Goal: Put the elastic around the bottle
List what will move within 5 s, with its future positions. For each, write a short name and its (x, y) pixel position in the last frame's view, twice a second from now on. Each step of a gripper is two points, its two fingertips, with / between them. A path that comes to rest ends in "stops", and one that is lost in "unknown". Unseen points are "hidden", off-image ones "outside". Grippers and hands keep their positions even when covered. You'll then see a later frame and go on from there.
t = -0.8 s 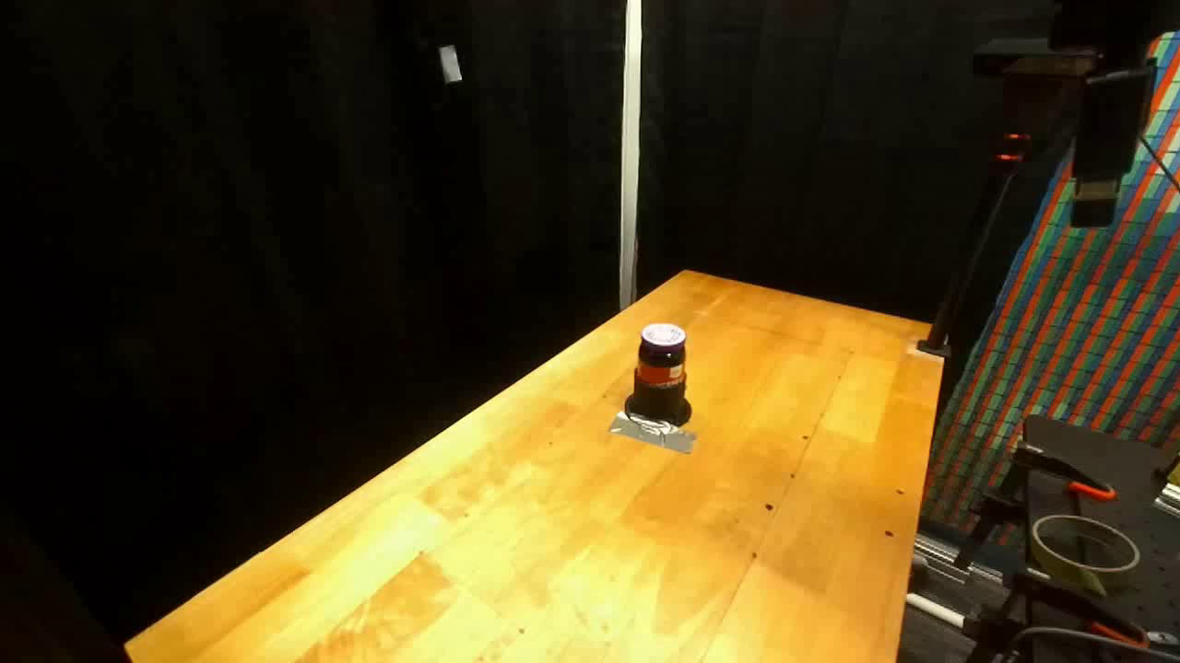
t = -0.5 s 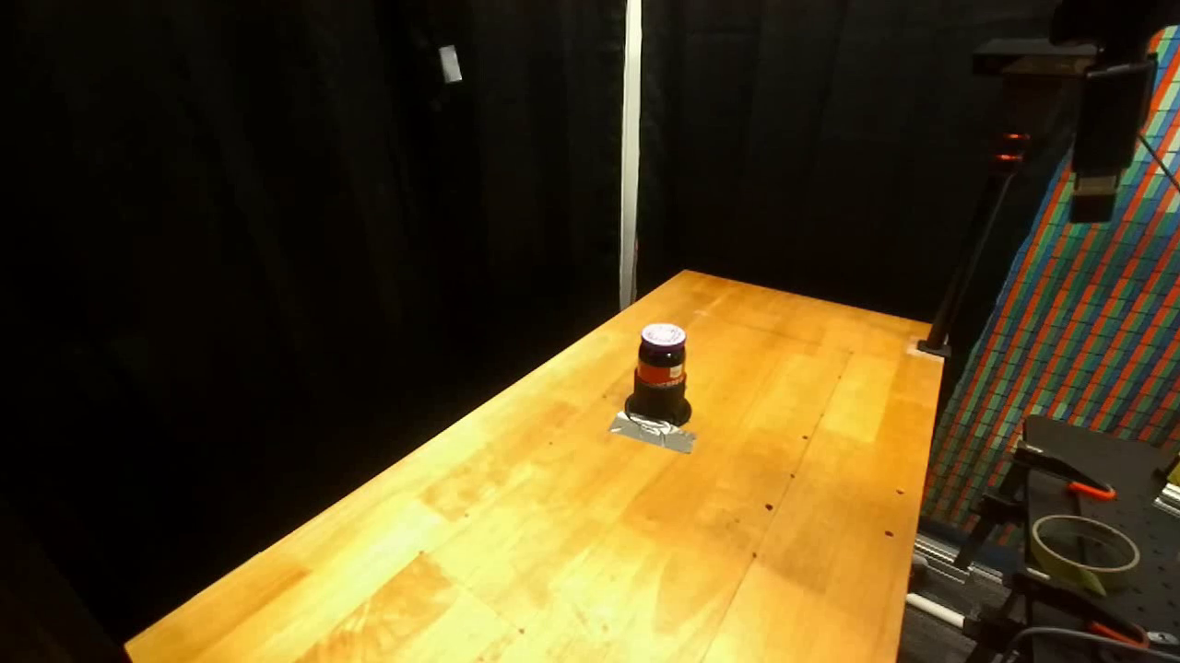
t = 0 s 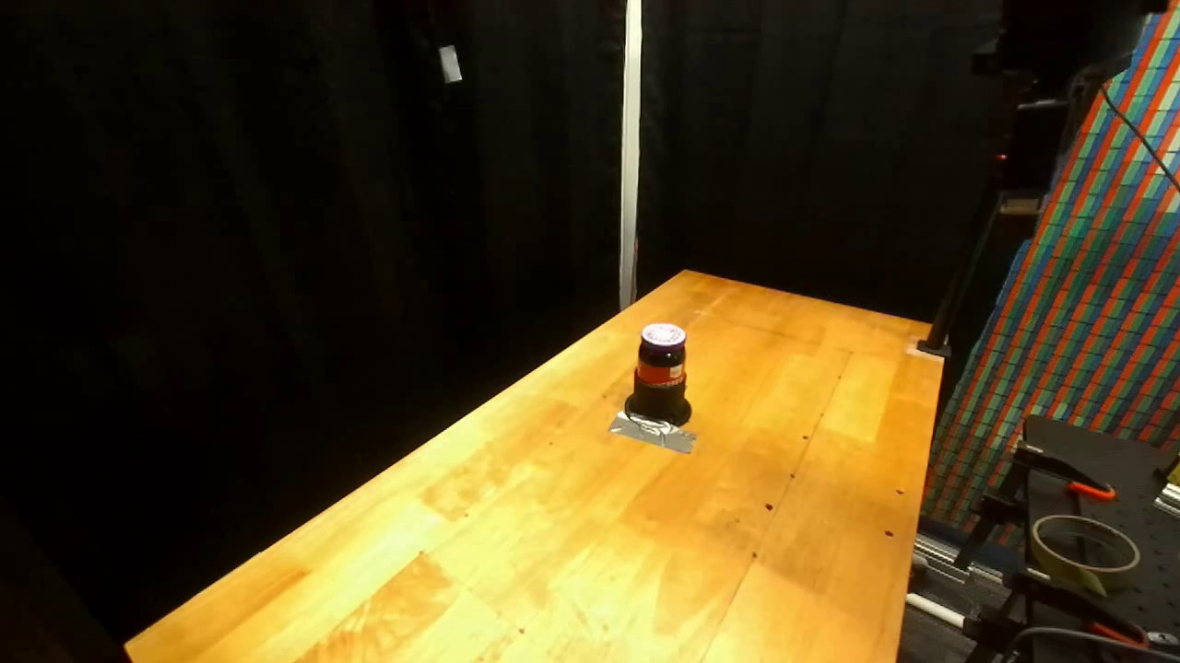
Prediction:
thin pale elastic band: (1016, 190) (892, 227) (768, 264) (652, 299) (640, 306) (644, 318) (650, 328) (657, 330) (652, 333) (652, 338) (658, 343)
gripper: (1027, 188)/(1012, 231) (823, 249)/(794, 279) (710, 283)/(680, 305) (669, 304)/(641, 323) (658, 310)/(629, 329) (656, 330)/(628, 352) (670, 330)/(645, 353) (673, 331)/(650, 355) (662, 329)/(637, 355) (670, 338)/(645, 367) (677, 343)/(653, 372)

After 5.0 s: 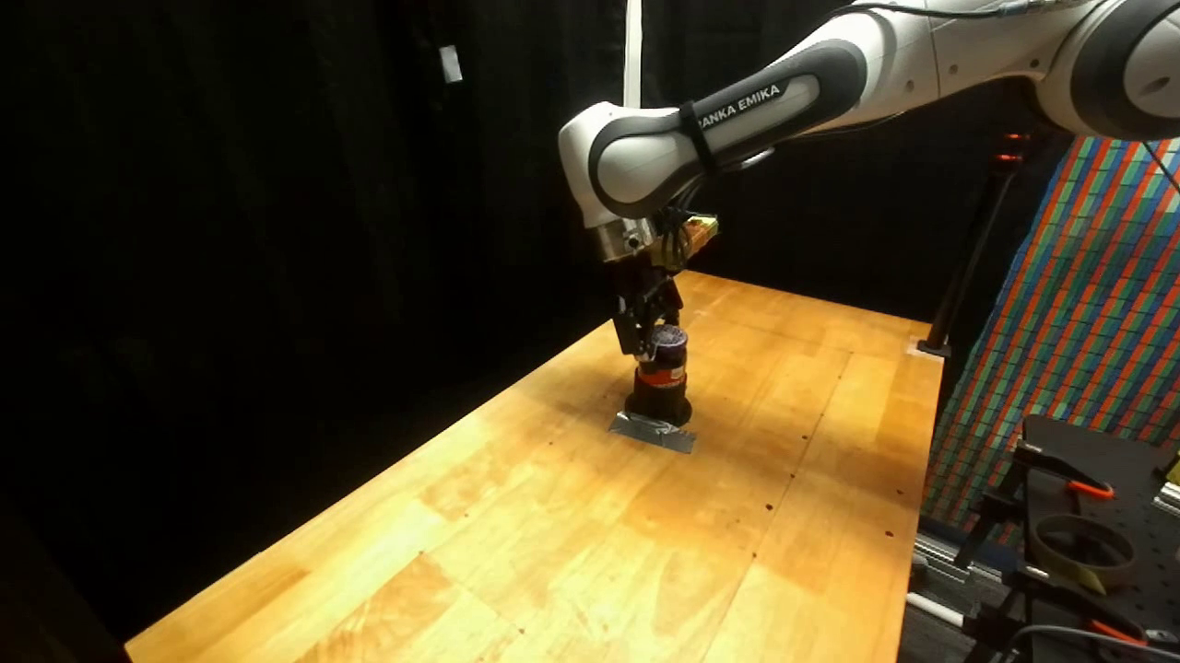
thin pale elastic band: (658, 343) (665, 351) (672, 356) (679, 361) (683, 365) (679, 362) (674, 358) (677, 363) (679, 366) (666, 361) (662, 359)
gripper: (677, 343)/(653, 372) (688, 350)/(665, 380) (709, 376)/(687, 408) (716, 395)/(703, 412) (724, 407)/(718, 414) (713, 390)/(705, 397) (699, 359)/(691, 366) (704, 374)/(696, 381) (716, 388)/(707, 396) (729, 383)/(719, 391) (738, 396)/(730, 403)

